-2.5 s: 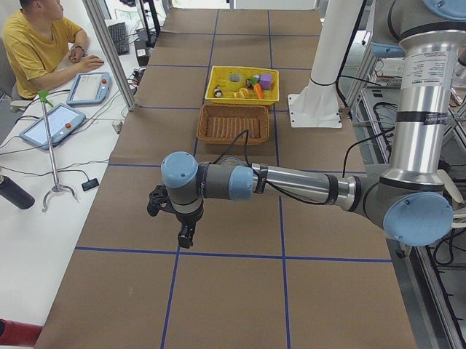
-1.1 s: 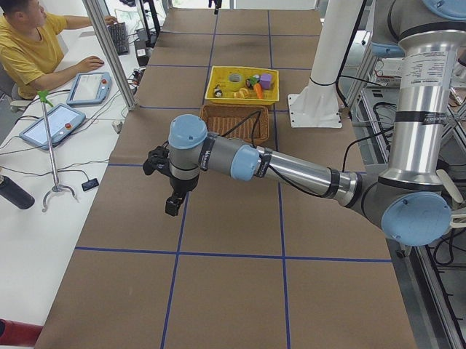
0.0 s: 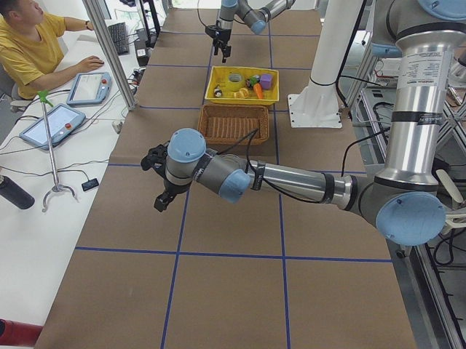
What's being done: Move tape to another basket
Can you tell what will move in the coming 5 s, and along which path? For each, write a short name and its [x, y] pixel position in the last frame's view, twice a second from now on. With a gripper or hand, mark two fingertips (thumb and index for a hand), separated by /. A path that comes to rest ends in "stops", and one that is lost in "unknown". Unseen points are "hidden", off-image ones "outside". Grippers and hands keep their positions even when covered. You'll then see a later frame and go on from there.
yellow tape roll: [234, 81] [234, 81] [234, 81] [232, 79] [220, 67] [210, 58] [206, 61] [207, 66] [208, 71] [210, 73] [212, 73]
hand on the left: [95, 57]/[103, 60] [91, 56]/[98, 60] [86, 55]/[94, 59] [82, 55]/[89, 58] [80, 56]/[86, 59] stops
hand on the right: [97, 27]/[103, 25] [89, 37]/[94, 37] [81, 47]/[85, 49] [74, 55]/[78, 59] stops
robot's left gripper: [163, 206]/[182, 188] [164, 206]/[182, 187] [164, 206]/[182, 187] [164, 208]/[182, 189] [163, 203]/[182, 185] [160, 170]/[178, 153] [179, 115]/[192, 98] [205, 89]/[215, 72] [215, 81]/[225, 64] stops
robot's right gripper: [222, 62]/[215, 55] [232, 74]/[224, 67] [234, 79]/[227, 73] [230, 75]/[228, 73] [220, 60]/[218, 59] [209, 53]/[208, 51] [206, 59]/[205, 58] [207, 65]/[206, 64] [211, 71]/[210, 70] [214, 72]/[213, 71] [216, 71]/[215, 71]

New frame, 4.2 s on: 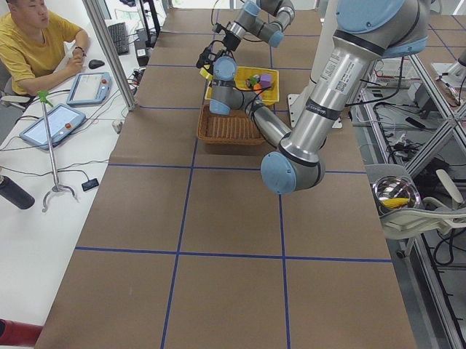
yellow tape roll: [209, 73] [211, 73] [213, 73] [214, 73] hidden hidden hidden [220, 95] [221, 104] [222, 114] [223, 119]
hand on the left: [76, 57]/[83, 60] [76, 57]/[83, 60] [76, 57]/[83, 60] [76, 57]/[83, 60] [76, 57]/[83, 60] [76, 57]/[83, 60] [59, 38]/[64, 37] [43, 21]/[48, 18] [38, 19]/[42, 16] [34, 17]/[37, 13] [32, 16]/[36, 12]
robot's left gripper: [215, 80]/[225, 64] [213, 81]/[223, 64] [212, 82]/[222, 65] [212, 83]/[222, 66] [214, 79]/[219, 68] [213, 82]/[216, 71] [218, 93]/[217, 82] [224, 106]/[223, 95] [224, 112]/[223, 102] [224, 119]/[223, 108] [226, 121]/[226, 111]
robot's right gripper: [213, 71]/[212, 71] [215, 72]/[214, 71] [217, 71]/[216, 70] [217, 71]/[216, 70] [218, 69]/[217, 68] [216, 58]/[214, 57] [200, 39]/[201, 35] [196, 22]/[195, 16] [207, 8]/[206, 3] [212, 5]/outside [214, 5]/outside

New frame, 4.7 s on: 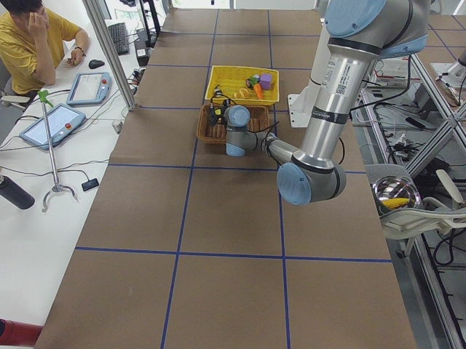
hand on the left: [32, 16]/[36, 12] [32, 16]/[36, 12] [32, 16]/[36, 12] [34, 17]/[38, 13] [38, 18]/[42, 14] [41, 20]/[46, 16] [46, 21]/[52, 17] [51, 22]/[57, 18] stops
robot's left gripper: [225, 119]/[224, 109] [225, 122]/[225, 110] [206, 128]/[210, 110] [178, 152]/[185, 134] [153, 193]/[167, 175] [159, 230]/[173, 208] [171, 250]/[182, 225] [171, 254]/[183, 229] [169, 252]/[182, 228] [172, 254]/[185, 230] [175, 256]/[187, 232]
robot's right gripper: [213, 5]/outside [214, 5]/outside [215, 4]/outside [219, 4]/outside [222, 4]/outside [223, 5]/outside [222, 4]/outside [222, 4]/outside stops

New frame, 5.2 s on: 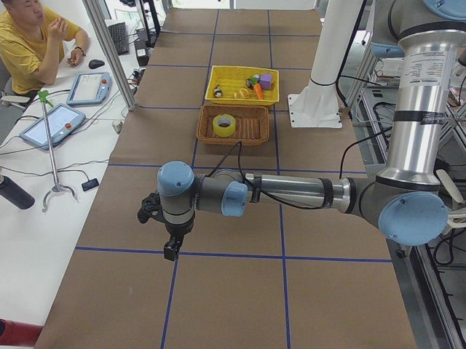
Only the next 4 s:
hand on the left: [54, 23]/[60, 19] [51, 23]/[56, 19] [47, 23]/[52, 19] [44, 23]/[48, 19] [54, 35]/[59, 34] [66, 48]/[72, 50] [73, 57]/[80, 60] stops

